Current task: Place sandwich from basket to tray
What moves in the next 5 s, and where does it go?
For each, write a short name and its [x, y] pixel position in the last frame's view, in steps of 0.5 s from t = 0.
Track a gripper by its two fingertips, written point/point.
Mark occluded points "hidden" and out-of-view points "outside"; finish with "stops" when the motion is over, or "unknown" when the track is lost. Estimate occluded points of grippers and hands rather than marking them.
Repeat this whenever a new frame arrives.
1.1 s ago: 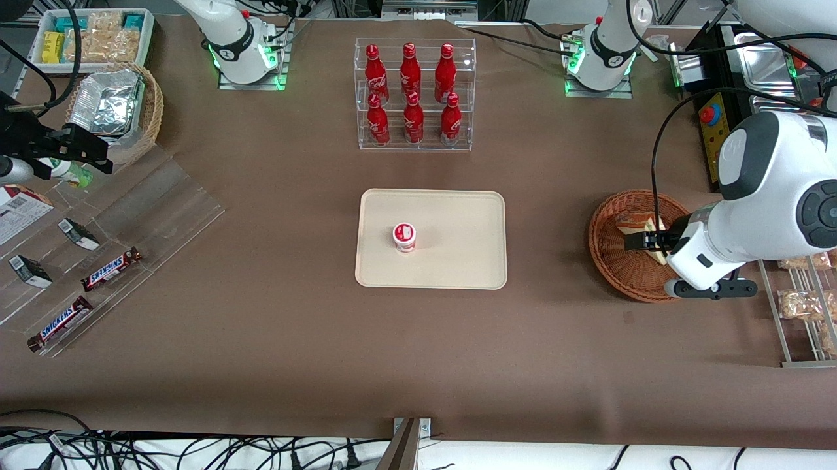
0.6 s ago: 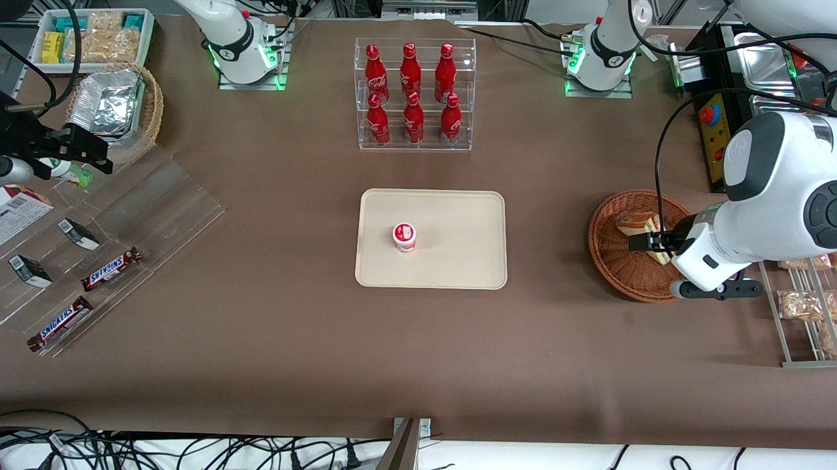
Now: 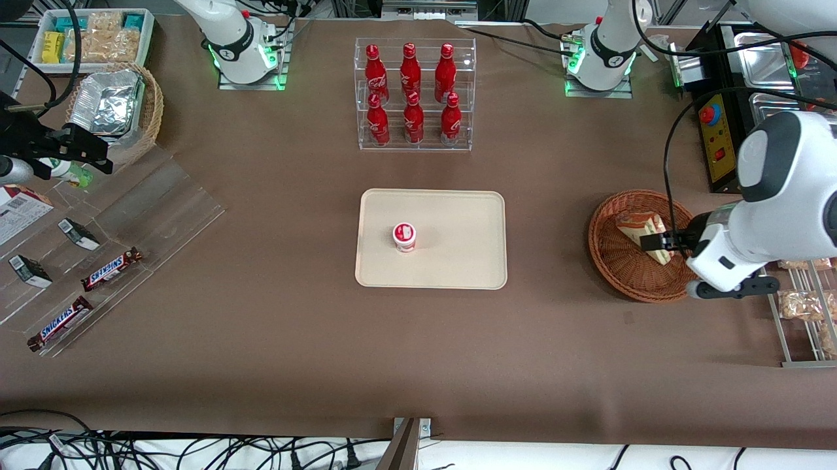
wrapped triangular sandwich: [646, 235] [646, 235] [646, 235] [646, 235] [646, 235] [646, 235] [646, 235] [646, 235] [650, 228] [597, 223] [536, 219]
gripper: [646, 245]/[691, 240] [666, 259]/[703, 236] [650, 268]/[677, 240] [642, 256]/[667, 230] [649, 244]/[674, 218] [643, 240]/[665, 215] [642, 239]/[660, 217] [644, 236]/[653, 225] [650, 225]/[663, 214] [595, 207]/[613, 201] [528, 202]/[546, 200]

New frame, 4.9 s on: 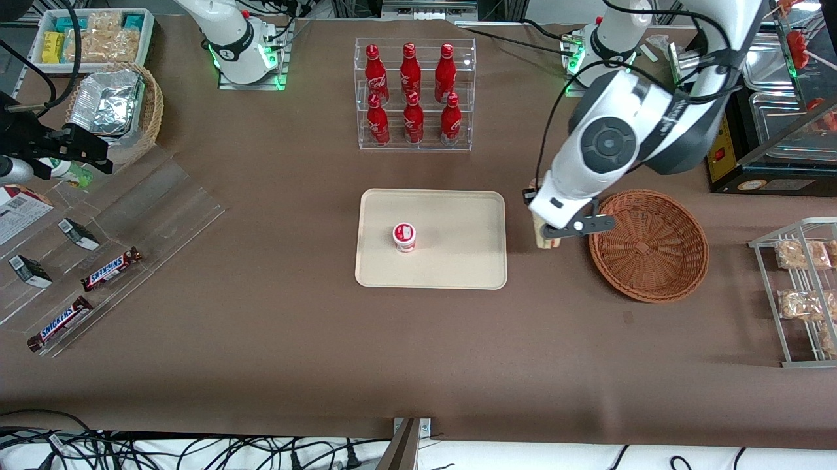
wrapped triangular sandwich: [545, 219] [507, 217] [485, 222] [475, 229] stops
gripper: [539, 203]/[557, 200] [497, 200]/[513, 198] [474, 210]/[490, 208] [466, 222]/[481, 220] [461, 221]/[476, 219] [456, 223]/[484, 219] [464, 237]/[500, 228] [513, 260]/[552, 243] [571, 259]/[615, 248] [664, 243]/[714, 246] [673, 237]/[720, 246]

